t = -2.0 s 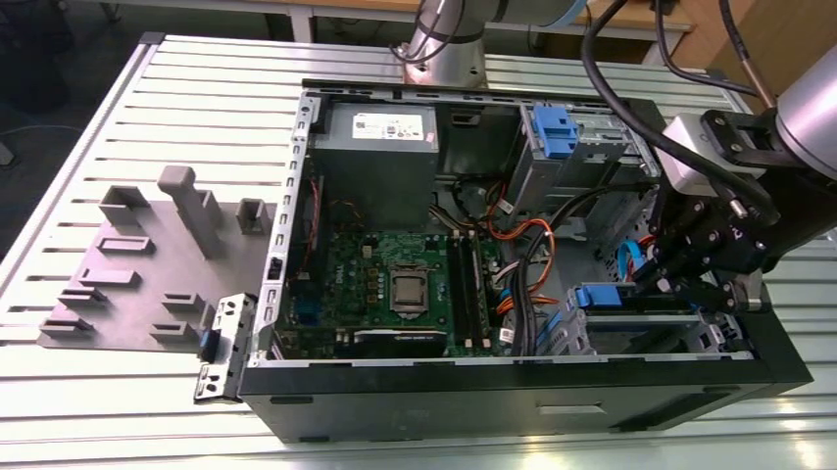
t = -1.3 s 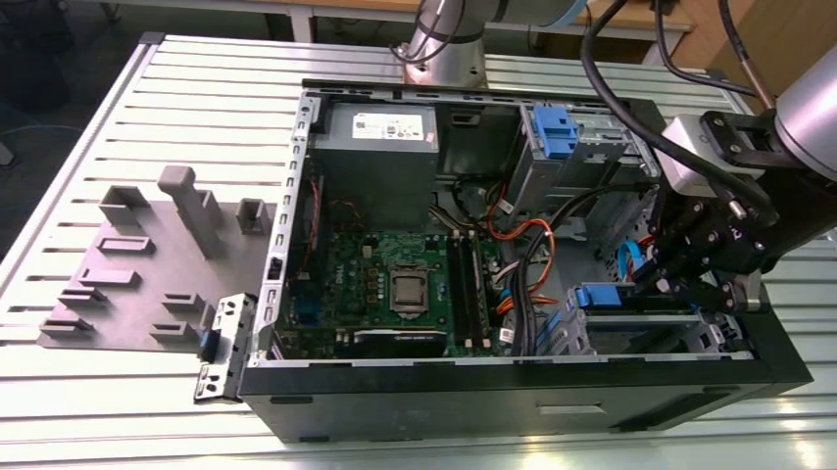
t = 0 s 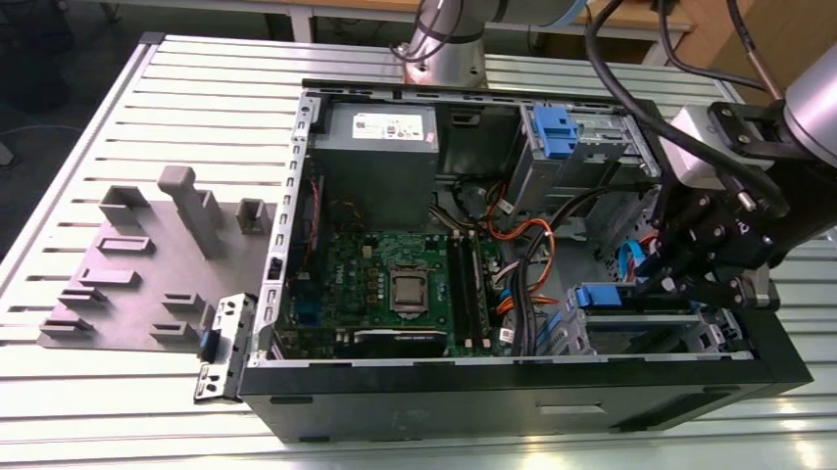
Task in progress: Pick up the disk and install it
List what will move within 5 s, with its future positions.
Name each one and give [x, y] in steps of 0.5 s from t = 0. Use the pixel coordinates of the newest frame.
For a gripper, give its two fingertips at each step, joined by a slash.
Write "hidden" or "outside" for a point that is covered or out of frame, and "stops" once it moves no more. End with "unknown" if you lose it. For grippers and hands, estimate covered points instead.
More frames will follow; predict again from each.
gripper: [649, 275]/[654, 289] [652, 270]/[658, 284] [655, 270]/[660, 284] [662, 269]/[667, 283] [666, 263]/[671, 277] [667, 261]/[672, 275] [667, 260]/[672, 274] [667, 260]/[672, 274] [665, 253]/[675, 280] [663, 246]/[678, 286] [662, 245]/[678, 285]

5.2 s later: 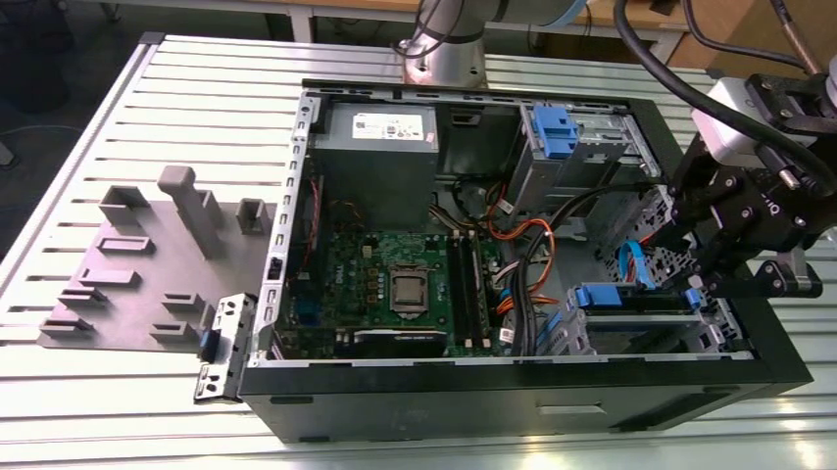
gripper: [662, 245]/[678, 285] [662, 244]/[677, 284] [659, 238]/[674, 278] [656, 231]/[671, 269] [665, 229]/[679, 267] [671, 230]/[686, 267] [673, 231]/[688, 268] [673, 231]/[687, 268] [673, 232]/[687, 267] [676, 242]/[682, 258] [678, 247]/[680, 253]

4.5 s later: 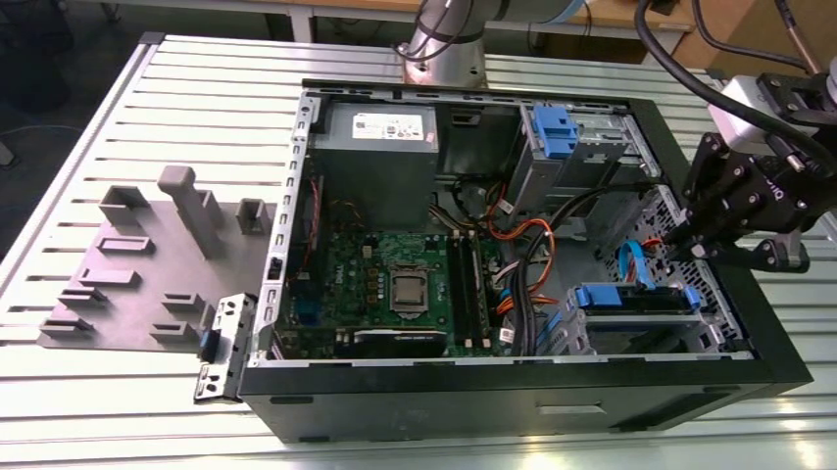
gripper: [676, 242]/[682, 258] [678, 247]/[680, 253] [677, 247]/[680, 253] [670, 247]/[673, 253] [666, 250]/[668, 256] [668, 256]/[670, 262] [671, 263]/[674, 270] [674, 268]/[677, 276] [678, 276]/[680, 283] stops

